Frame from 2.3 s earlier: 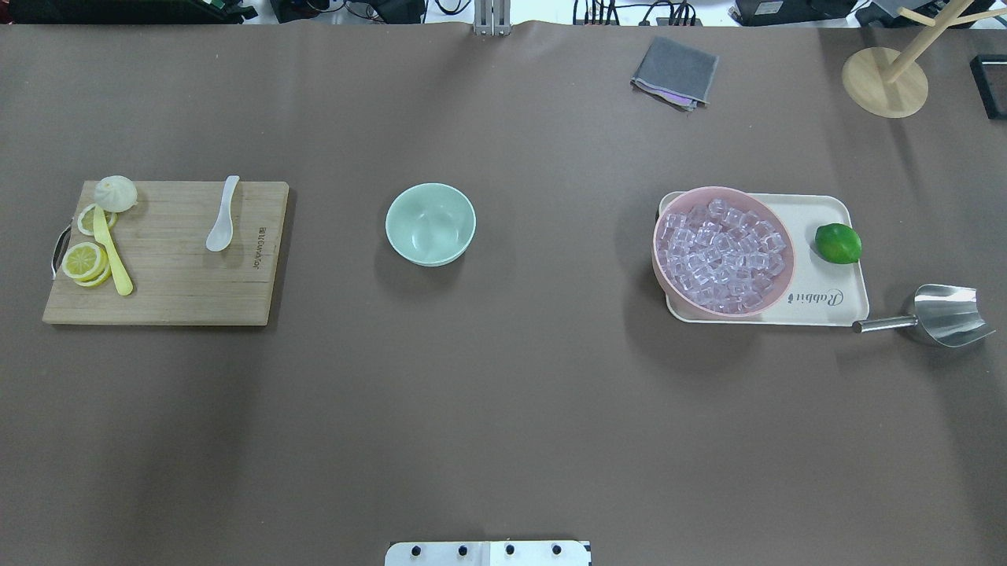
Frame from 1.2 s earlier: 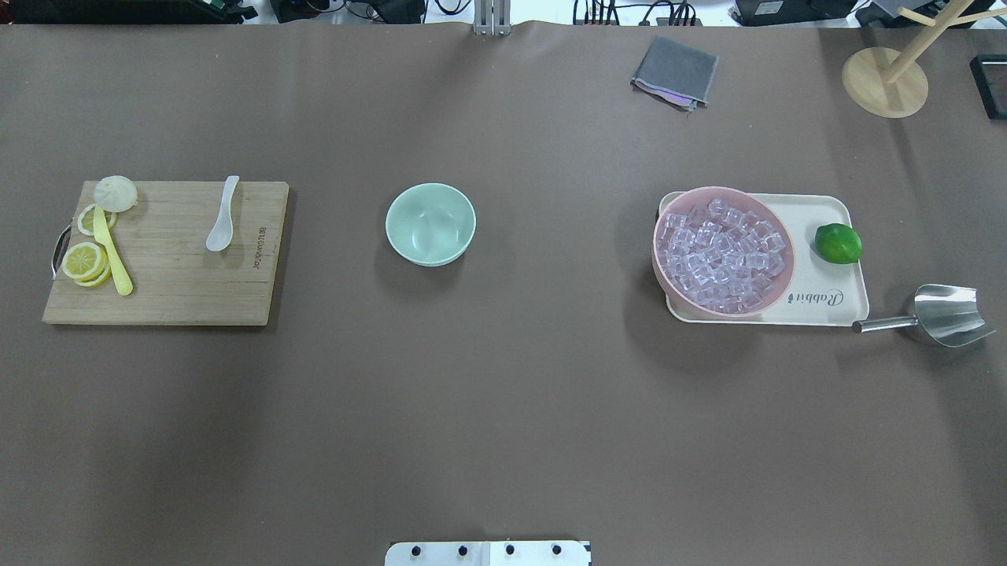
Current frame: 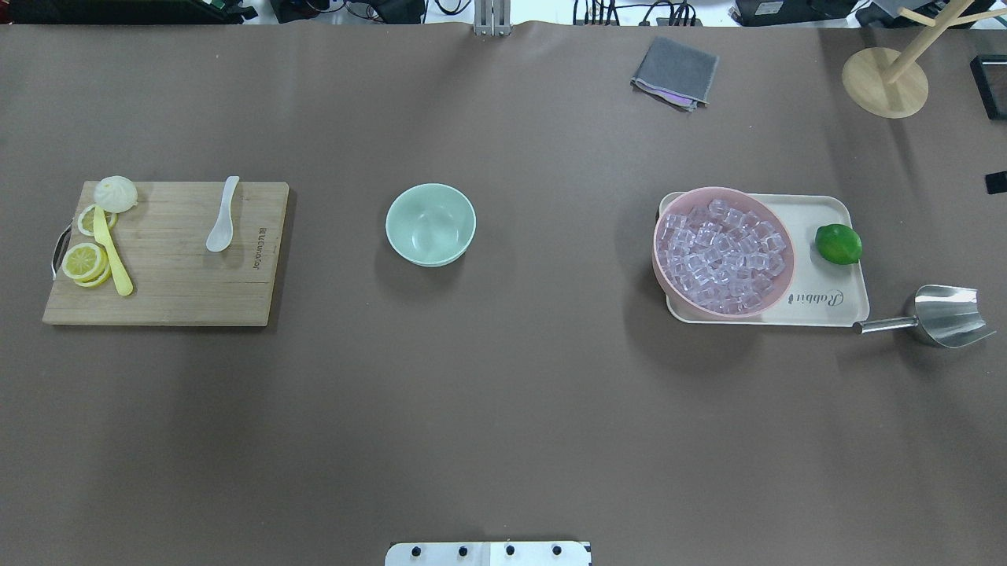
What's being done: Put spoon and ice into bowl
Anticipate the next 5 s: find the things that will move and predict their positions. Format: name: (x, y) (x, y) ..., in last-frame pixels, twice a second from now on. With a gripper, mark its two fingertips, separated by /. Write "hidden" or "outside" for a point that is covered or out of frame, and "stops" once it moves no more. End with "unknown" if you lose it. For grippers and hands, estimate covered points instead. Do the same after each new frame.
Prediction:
white ceramic spoon: (222, 217) (222, 217) (222, 217) (222, 217) (226, 217) (233, 214) (261, 202) (341, 208) (423, 226) (425, 220) (425, 214)
robot's left gripper: outside (38, 144)/(86, 163) (151, 171)/(205, 176) (213, 201)/(262, 205) (227, 207)/(257, 210) (235, 209)/(246, 210) (253, 197)/(257, 197) (350, 206)/(353, 205) (426, 222)/(429, 221) (422, 212)/(426, 211) (402, 212)/(435, 205)
robot's right gripper: (990, 185)/outside (868, 181)/(935, 170) (767, 184)/(838, 183) (738, 195)/(807, 197) (736, 196)/(805, 198) (734, 197)/(804, 199) (734, 198)/(804, 200) (728, 206)/(797, 204) (713, 212)/(781, 205) (705, 217)/(772, 210) (700, 223)/(767, 215)

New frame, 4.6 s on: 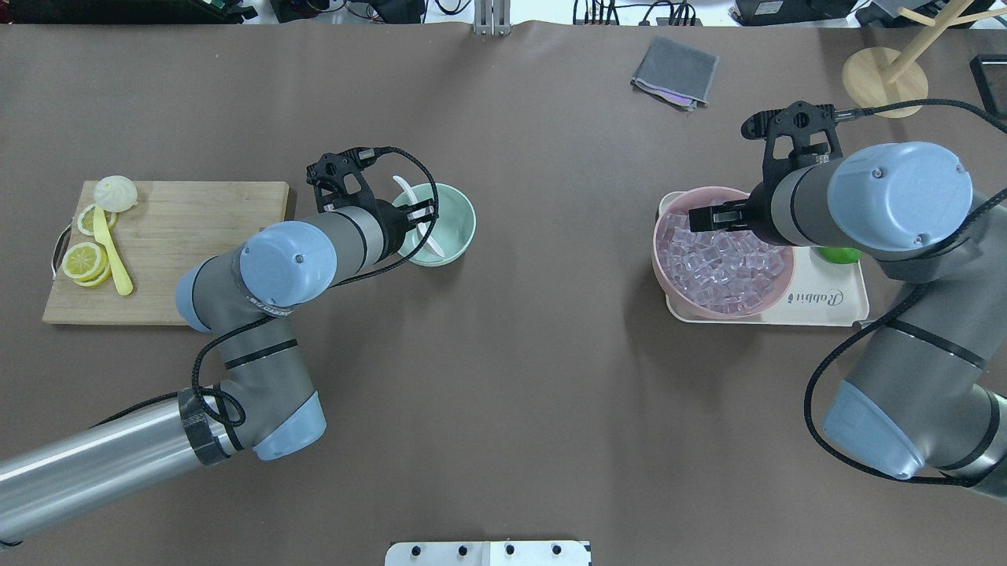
clear ice cube: (677, 275) (677, 275) (677, 275) (677, 275) (677, 275) (677, 275) (675, 275) (670, 260) (637, 234) (582, 220) (498, 214)
robot's left gripper: (419, 212)/(423, 211) (396, 206)/(437, 198) (253, 164)/(307, 170) (153, 153)/(203, 169) (142, 157)/(193, 174) (141, 158)/(193, 174) (142, 158)/(193, 175) (143, 158)/(194, 175) (111, 142)/(163, 159) outside/(27, 120) outside
robot's right gripper: (703, 219)/(770, 211) (700, 224)/(766, 216) (696, 230)/(762, 230) (691, 247)/(755, 258) (691, 265)/(748, 275) (687, 276)/(736, 283) (695, 277)/(728, 281) (703, 262)/(719, 264) (672, 236)/(689, 238) (616, 218)/(633, 220) (541, 208)/(558, 210)

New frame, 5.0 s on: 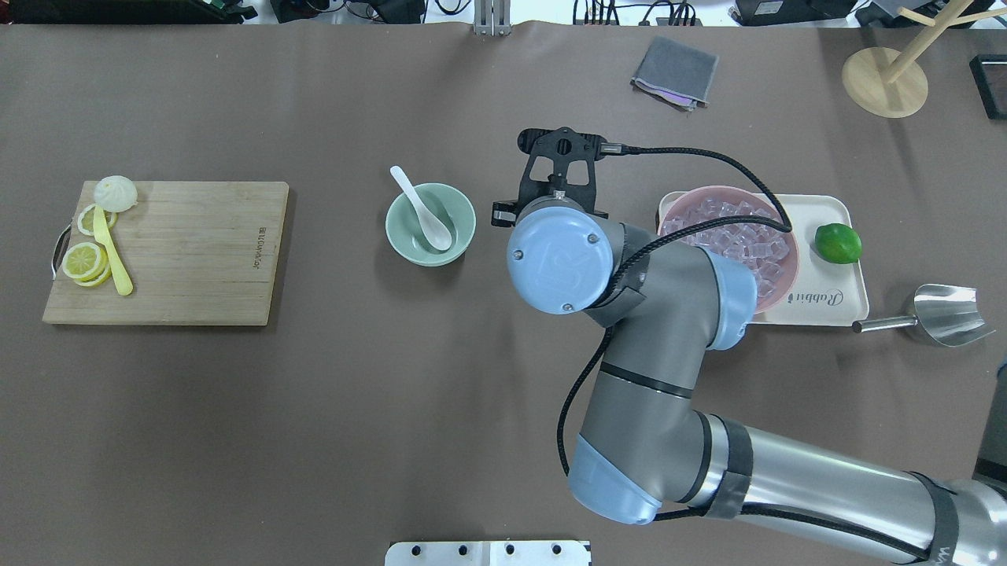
clear ice cube: (493, 214) hidden hidden hidden hidden (425, 250) stops
robot's right gripper: (537, 208)/(554, 210) (472, 208)/(487, 210) (443, 226)/(458, 227) (440, 239)/(455, 240) (412, 224)/(468, 230) (470, 177)/(532, 191) (640, 159)/(708, 160) (834, 183)/(906, 168) outside outside outside

